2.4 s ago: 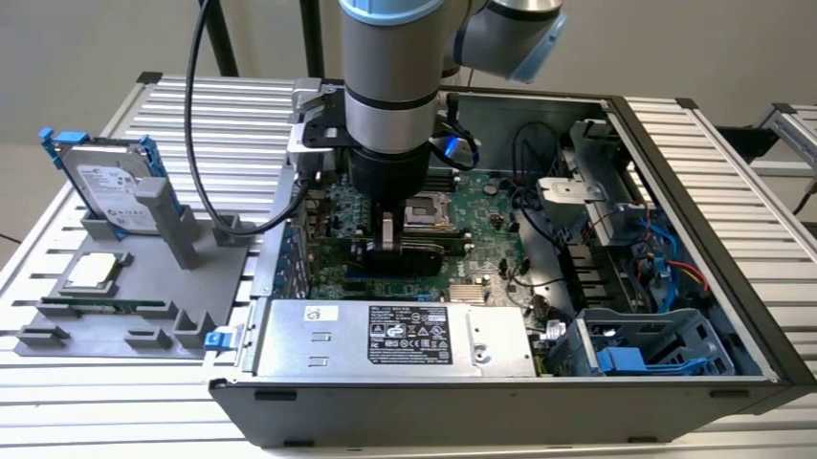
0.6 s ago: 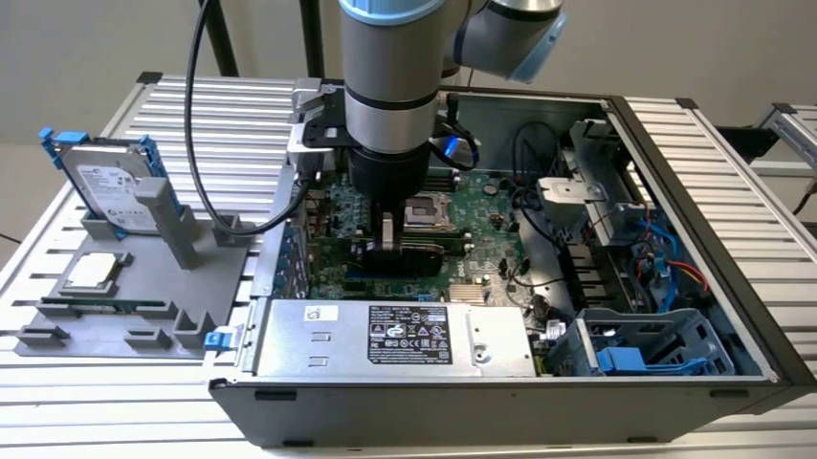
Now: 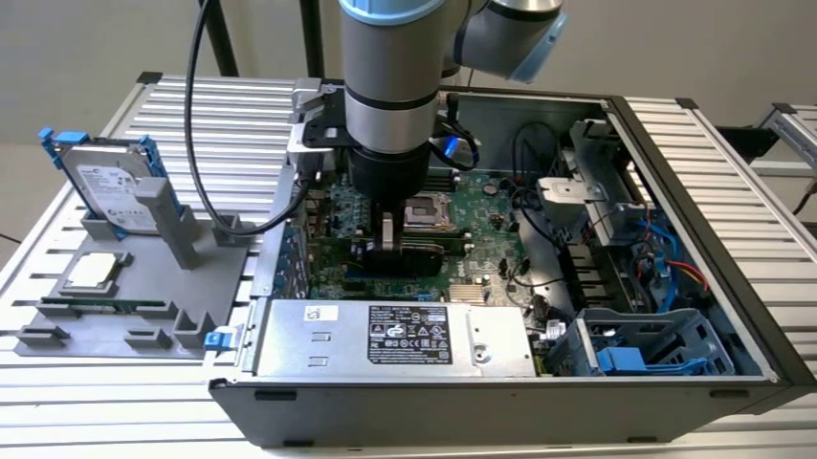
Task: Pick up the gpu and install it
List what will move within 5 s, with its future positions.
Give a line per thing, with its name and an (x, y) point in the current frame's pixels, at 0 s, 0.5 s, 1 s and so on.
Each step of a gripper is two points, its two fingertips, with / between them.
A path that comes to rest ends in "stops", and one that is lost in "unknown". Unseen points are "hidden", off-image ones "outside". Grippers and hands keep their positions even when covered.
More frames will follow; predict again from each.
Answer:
graphics card: (377, 258) (377, 255) (377, 252) (378, 250) (384, 248) (391, 245) (397, 243) (403, 241) stops
gripper: (386, 258)/(386, 258) (386, 256)/(386, 256) (387, 251)/(387, 251) (390, 251)/(390, 251) (400, 253)/(400, 253) (401, 246)/(401, 246) (403, 240)/(403, 240) (413, 240)/(413, 240) (424, 240)/(424, 240) (424, 240)/(424, 240) (417, 240)/(417, 240)

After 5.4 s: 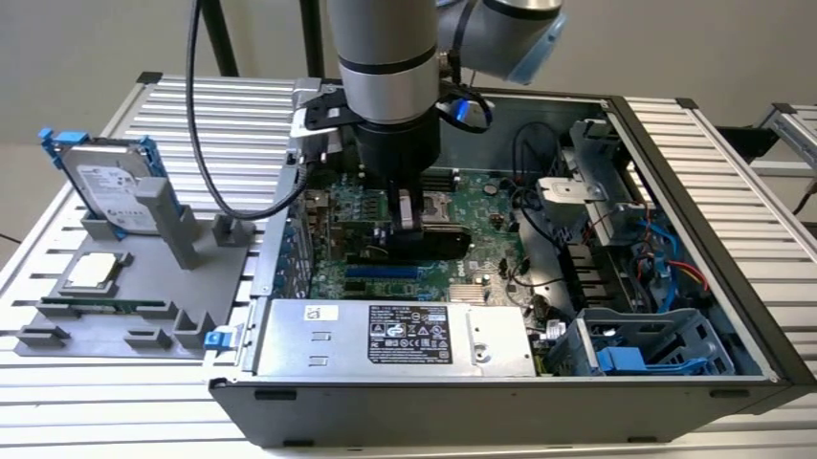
graphics card: (400, 241) (395, 241) (389, 242) (384, 242) (380, 243) (378, 244) (377, 246) stops
gripper: (412, 242)/(412, 242) (404, 242)/(404, 242) (397, 242)/(397, 242) (393, 243)/(393, 243) (393, 244)/(393, 244) (391, 246)/(391, 246) (391, 248)/(391, 248) stops

